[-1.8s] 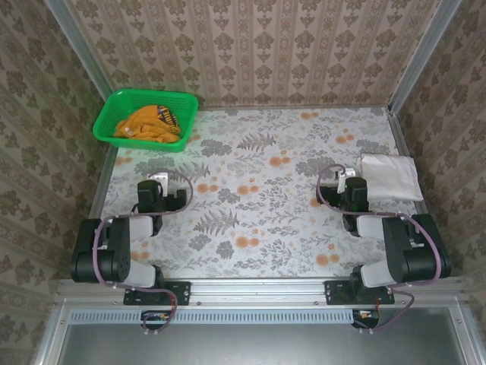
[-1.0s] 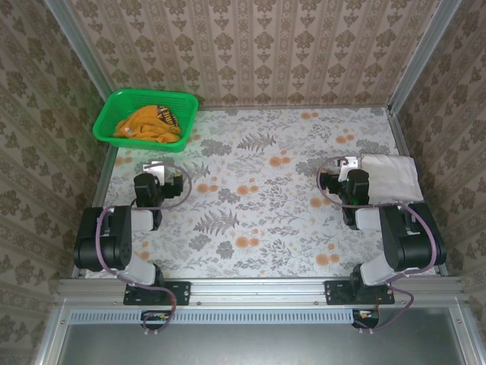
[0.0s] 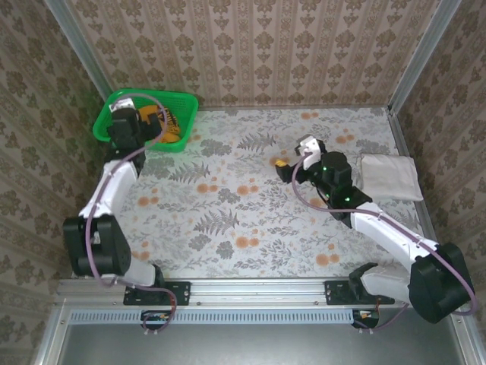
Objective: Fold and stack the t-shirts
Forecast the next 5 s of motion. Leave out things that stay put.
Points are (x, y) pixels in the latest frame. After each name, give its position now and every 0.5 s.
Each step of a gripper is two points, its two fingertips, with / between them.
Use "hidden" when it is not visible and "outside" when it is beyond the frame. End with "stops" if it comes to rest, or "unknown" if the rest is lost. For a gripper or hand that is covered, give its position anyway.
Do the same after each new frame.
orange printed t-shirt: (149, 125) (149, 125) (151, 126) (177, 123) (204, 120) (218, 158) (223, 172) (226, 170) (226, 171) (223, 174) (222, 175)
robot's left gripper: (121, 127)/(149, 118) (128, 128)/(152, 120) (148, 130)/(148, 130) (152, 72)/(152, 72) (193, 66)/(193, 66) (209, 125)/(236, 125) (176, 167)/(200, 156) (181, 170)/(201, 156) (202, 184)/(219, 167) (206, 182)/(215, 168) (211, 176)/(218, 166)
robot's right gripper: (279, 159)/(304, 144) (259, 169)/(280, 150) (259, 171)/(280, 152) (258, 171)/(280, 152) (257, 170)/(279, 153) (255, 173)/(276, 158) (233, 181)/(247, 171) (240, 178)/(240, 178) (241, 170)/(241, 170) (227, 189)/(227, 189) (222, 192)/(223, 192)

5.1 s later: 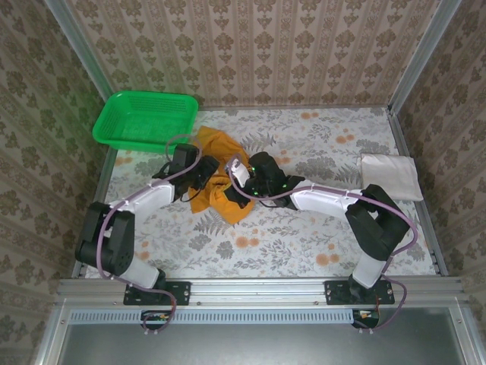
orange printed t-shirt: (222, 175) (222, 175) (219, 176) (214, 176) (182, 167) (185, 169) (200, 168) (221, 167) (237, 168) (242, 170) (246, 172)
robot's left gripper: (209, 176)/(216, 165) (209, 178)/(215, 170) (215, 165)/(215, 165) (183, 127)/(183, 127) (147, 105)/(147, 105) (140, 110)/(140, 110) (138, 113)/(138, 113) (127, 118)/(127, 118) (130, 112)/(131, 112) (175, 131)/(175, 131) (187, 116)/(195, 108)
robot's right gripper: (223, 192)/(223, 192) (223, 193)/(223, 193) (219, 193)/(227, 183) (248, 176)/(266, 172) (229, 192)/(244, 185) (229, 218)/(240, 209) (258, 178)/(258, 178) (314, 142)/(314, 142) (331, 123)/(332, 123) (325, 135)/(325, 135) (318, 127)/(329, 127)

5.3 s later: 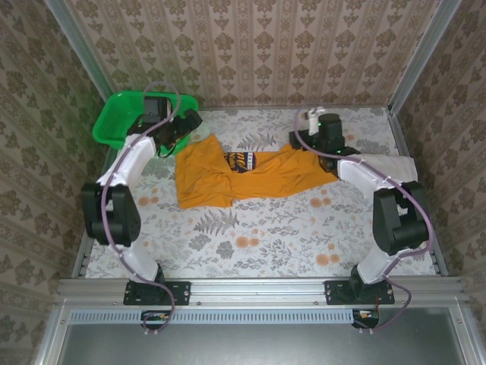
robot's left gripper: (178, 137)/(197, 121) (141, 185)/(160, 165) (145, 192)/(162, 172) (148, 193)/(164, 172) (162, 196)/(175, 175) (184, 188)/(190, 175) (190, 183)/(191, 180) (188, 187)/(191, 182) (188, 180)/(188, 180) (178, 183)/(178, 183) (178, 183)/(178, 183)
robot's right gripper: (294, 133)/(314, 129) (215, 192)/(225, 177) (194, 192)/(201, 182) (198, 188)/(198, 188) (199, 187)/(199, 186) (203, 198)/(203, 198) (203, 199)/(203, 199) (202, 198)/(203, 198) (201, 199)/(205, 194) (274, 148)/(290, 150) (315, 157)/(324, 164)

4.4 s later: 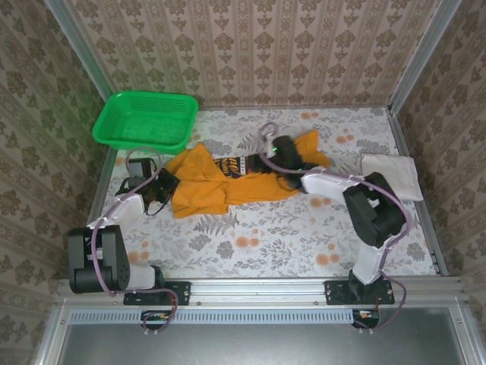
orange printed t-shirt: (243, 177) (244, 177) (244, 178) (241, 179) (244, 185) (247, 191) (248, 194) (245, 192) (243, 191) (246, 193) (248, 194)
robot's left gripper: (179, 182)/(179, 182) (178, 183)/(178, 183) (177, 180)/(177, 180) (164, 165)/(164, 165) (170, 185)/(170, 184) (172, 188)/(172, 188) (172, 187)/(172, 187) (171, 187)/(171, 187) stops
robot's right gripper: (250, 159)/(266, 157) (315, 155)/(325, 162) (322, 160)/(322, 160) (340, 142)/(340, 142) (334, 193)/(339, 196) (334, 206)/(345, 215) (330, 227)/(337, 234) (335, 208)/(335, 208) (335, 200)/(335, 200) (331, 224)/(334, 226) (326, 229)/(336, 239)

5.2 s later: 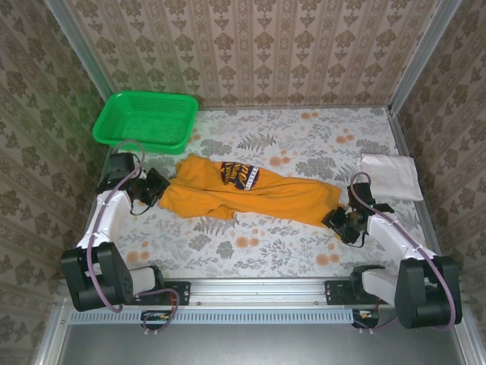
orange printed t-shirt: (248, 194) (246, 193) (246, 192) (245, 192) (243, 191) (246, 182) (253, 168) (259, 153) (271, 152) (261, 89) (267, 121)
robot's left gripper: (169, 186)/(169, 186) (169, 186)/(169, 186) (170, 186)/(170, 186) (170, 186)/(170, 186) (170, 186)/(170, 186) (157, 145)/(157, 145) (126, 89)/(126, 89) (117, 71)/(117, 71) (174, 73)/(174, 73) (163, 19)/(163, 19) (183, 103)/(183, 103)
robot's right gripper: (325, 225)/(335, 234) (329, 225)/(335, 231) (333, 218)/(335, 220) (330, 216)/(337, 222) (334, 215)/(334, 215) (350, 150)/(350, 150) (380, 96)/(380, 96) (407, 85)/(407, 85) (377, 81)/(378, 82) (393, 40)/(394, 40) (381, 121)/(381, 121)

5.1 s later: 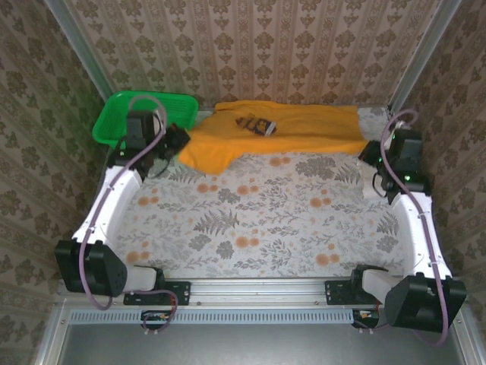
orange printed t-shirt: (270, 132) (264, 160) (263, 167) (263, 169) (263, 171) (264, 169) (269, 165) (273, 161) stops
robot's left gripper: (188, 135)/(188, 135) (181, 188)/(181, 188) (176, 205)/(176, 205) (165, 203)/(181, 184) (209, 167)/(229, 156) (211, 174)/(230, 163) (215, 175)/(232, 160) (218, 177)/(235, 163) (198, 183)/(221, 173) (192, 204)/(213, 192) (198, 220)/(210, 211)
robot's right gripper: (370, 145)/(371, 146) (354, 200)/(354, 200) (351, 222)/(351, 222) (348, 213)/(360, 230) (334, 166)/(347, 177) (331, 148)/(343, 158) (338, 133)/(347, 145) (333, 126)/(344, 138) (308, 146)/(324, 153) (287, 189)/(302, 194) (290, 192)/(306, 197)

